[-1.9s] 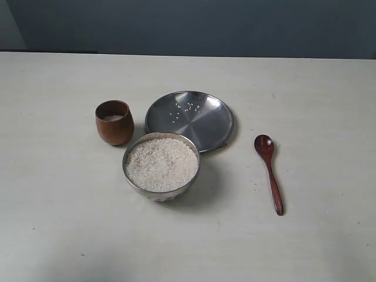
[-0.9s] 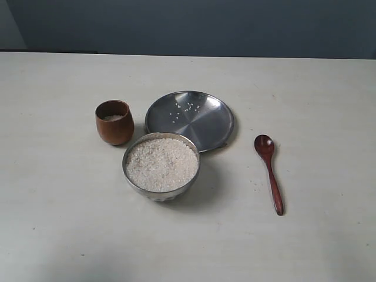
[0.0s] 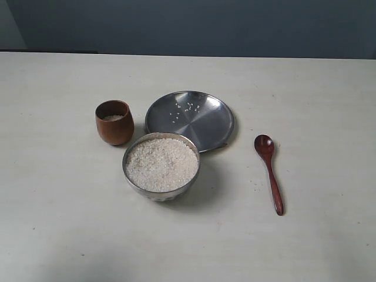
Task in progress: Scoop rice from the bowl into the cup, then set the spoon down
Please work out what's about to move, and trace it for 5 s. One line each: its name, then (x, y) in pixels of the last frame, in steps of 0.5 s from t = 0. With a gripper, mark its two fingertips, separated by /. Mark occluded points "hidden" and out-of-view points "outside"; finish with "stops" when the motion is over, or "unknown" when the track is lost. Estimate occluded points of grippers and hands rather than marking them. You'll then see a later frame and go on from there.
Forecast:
robot's right gripper: outside outside outside outside outside outside outside (345, 94)/(345, 94) (279, 152)/(279, 152) (269, 170)/(270, 170) (259, 183)/(273, 180)

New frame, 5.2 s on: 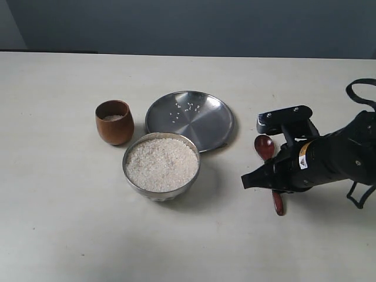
dark red wooden spoon: (270, 172) (270, 172) (270, 172) (270, 172) (271, 171) (268, 159) (247, 115) (210, 142) (187, 153) (186, 162) (185, 166)
robot's right gripper: (263, 180)/(277, 177) (278, 180)/(292, 177) (272, 181)/(286, 178) (269, 187)/(282, 185) (271, 197)/(281, 196) (278, 178)/(288, 176) (261, 141)/(269, 134) (229, 159)/(233, 149) (217, 153)/(217, 142) (214, 163)/(215, 152) (212, 175)/(214, 164)

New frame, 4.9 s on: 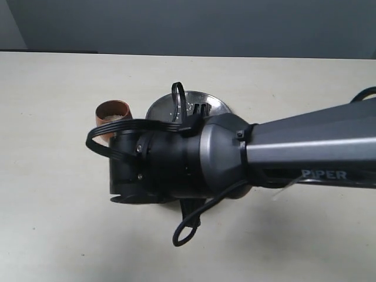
dark red wooden spoon: (184, 166) (185, 169) (187, 172) (186, 176) (184, 177) (183, 180) (181, 177) (181, 170) (179, 163) (176, 156) (155, 129)
robot's right gripper: (213, 173)/(213, 162) (206, 182)/(209, 171) (202, 187)/(207, 177) (197, 199)/(202, 188) (194, 200)/(200, 190) (189, 204)/(196, 194) (193, 188)/(200, 179) (188, 188)/(196, 180) (194, 185)/(202, 178) (183, 179)/(191, 172) (158, 147)/(168, 142)

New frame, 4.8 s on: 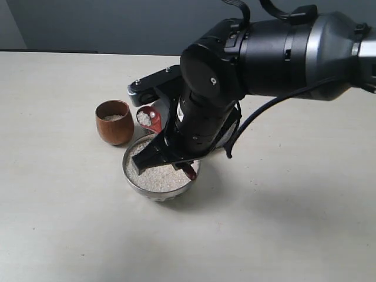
dark red wooden spoon: (168, 143) (135, 109) (137, 107) (139, 105) (141, 110) (141, 115) (144, 115) (145, 115) (164, 93) (188, 74) (196, 100)
robot's right gripper: (172, 166)/(182, 161) (140, 132)/(149, 128) (145, 121)/(153, 115) (153, 125)/(160, 118) (161, 133)/(166, 125) (160, 130)/(164, 122) (163, 124)/(167, 115) (163, 125)/(166, 115) (155, 127)/(159, 118) (198, 91)/(206, 87) (197, 120)/(204, 117)

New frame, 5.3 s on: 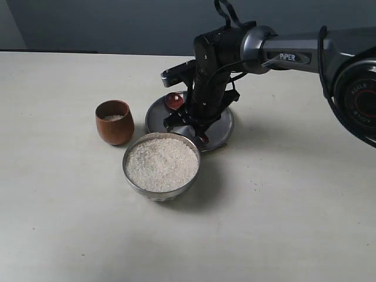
robot's right gripper: (192, 134)/(199, 131) (190, 138)/(205, 130) (232, 58)/(232, 58) (326, 56)/(326, 56) (373, 125)/(374, 125) (362, 145)/(362, 144) stops

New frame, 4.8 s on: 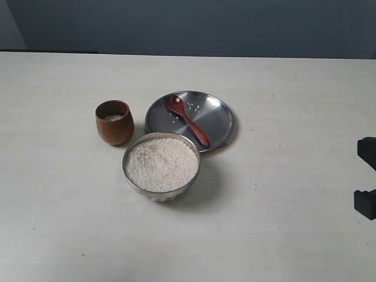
robot's right gripper: (363, 146)/(363, 146) (363, 146)/(363, 146) (363, 146)/(363, 146) (363, 146)/(363, 146) (363, 146)/(363, 146) (363, 146)/(363, 146) (363, 146)/(363, 146) (365, 145)/(365, 145) outside outside outside

